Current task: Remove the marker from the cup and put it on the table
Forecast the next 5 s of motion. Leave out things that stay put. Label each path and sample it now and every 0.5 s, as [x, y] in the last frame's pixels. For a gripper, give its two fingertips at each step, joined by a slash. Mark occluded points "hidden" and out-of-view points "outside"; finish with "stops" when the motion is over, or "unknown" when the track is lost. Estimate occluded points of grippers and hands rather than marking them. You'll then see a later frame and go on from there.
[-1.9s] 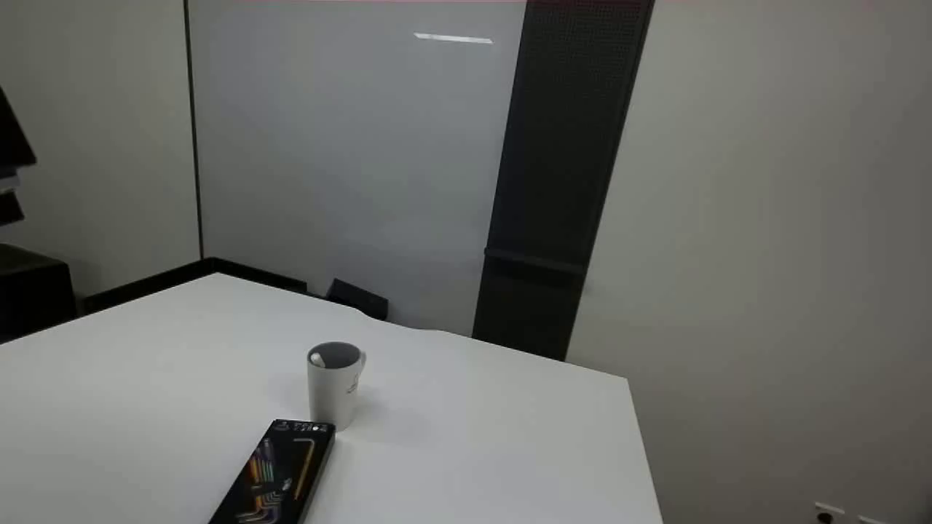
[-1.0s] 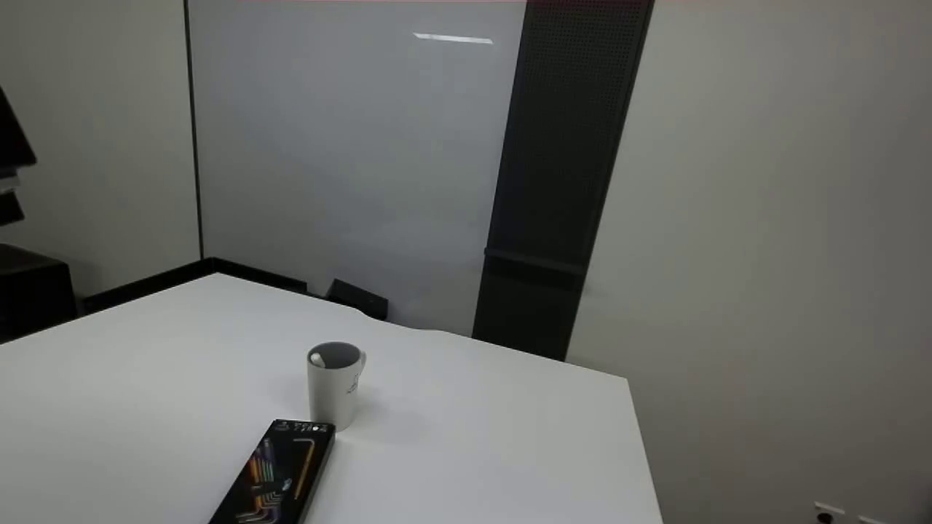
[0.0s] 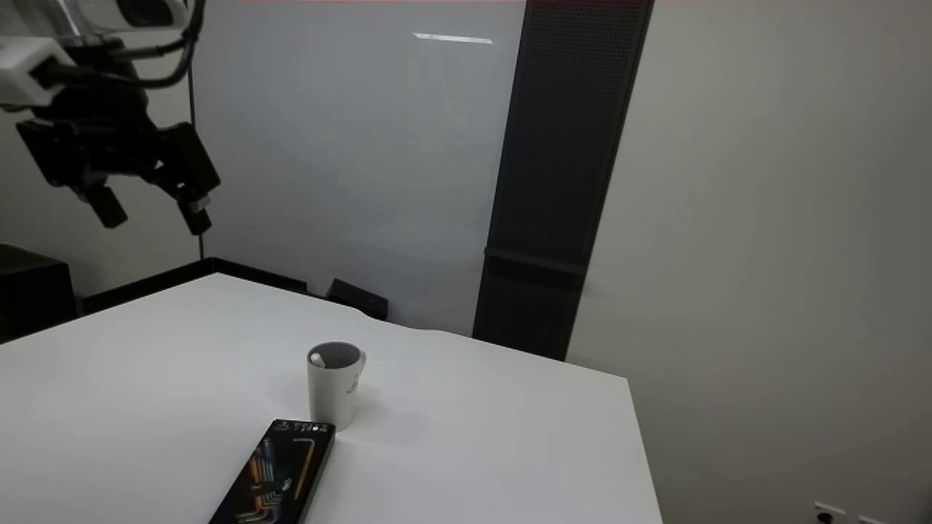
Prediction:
gripper: [201, 227]/[122, 221] [283, 224]/[216, 219] [315, 243]/[251, 239] [316, 239]/[252, 237] [323, 243]/[261, 239] [333, 289]/[273, 285] [342, 309]/[286, 306] [344, 333]/[290, 329] [351, 349]/[297, 344] [345, 358]/[291, 354] [344, 361]/[290, 357]

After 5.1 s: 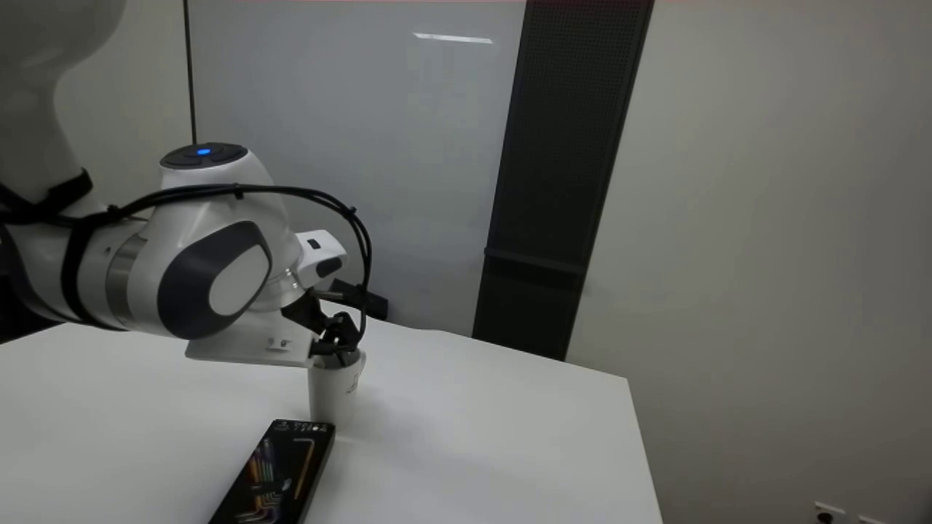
black and white marker: [329, 389] [329, 389] [330, 387] [334, 376] [338, 364] [333, 341] [318, 303] [285, 290] [264, 305] [263, 323] [266, 339]
gripper: [344, 359]/[291, 355] [343, 351]/[294, 349] [334, 354]/[309, 353] [344, 358]/[330, 357] [347, 347]/[333, 346] [343, 303]/[330, 302] [331, 258]/[317, 258] [283, 249]/[268, 249] [260, 269]/[246, 270] [263, 296]/[249, 296] [266, 317]/[252, 317]

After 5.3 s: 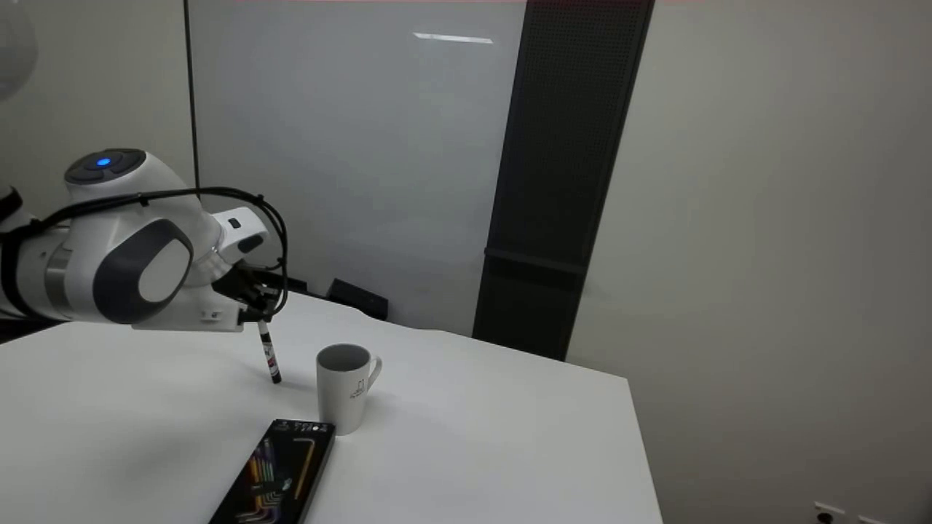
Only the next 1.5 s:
black and white marker: [268, 348] [255, 385] [245, 413] [245, 418]
gripper: [271, 316]/[257, 315] [279, 318]/[266, 317] [281, 380]/[248, 379] [284, 406]/[235, 401]

